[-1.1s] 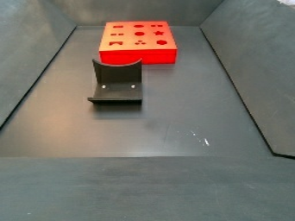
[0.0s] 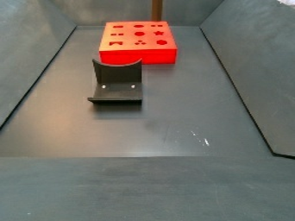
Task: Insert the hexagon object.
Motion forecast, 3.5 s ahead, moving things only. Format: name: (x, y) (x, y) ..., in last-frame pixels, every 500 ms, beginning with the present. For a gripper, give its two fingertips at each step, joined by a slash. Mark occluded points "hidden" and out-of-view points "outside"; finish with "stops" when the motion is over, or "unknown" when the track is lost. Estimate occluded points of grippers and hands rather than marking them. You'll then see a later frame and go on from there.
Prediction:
brown hexagonal peg: (157, 2) (157, 16) (161, 23) (164, 24) (164, 25) (164, 27) (162, 31) (161, 35)
robot gripper: outside (151, 11)/(164, 11) (155, 19)/(168, 19) (158, 20)/(171, 21) (158, 21)/(171, 21) (158, 22)/(171, 23) (156, 26)/(169, 27) (155, 30)/(168, 31)

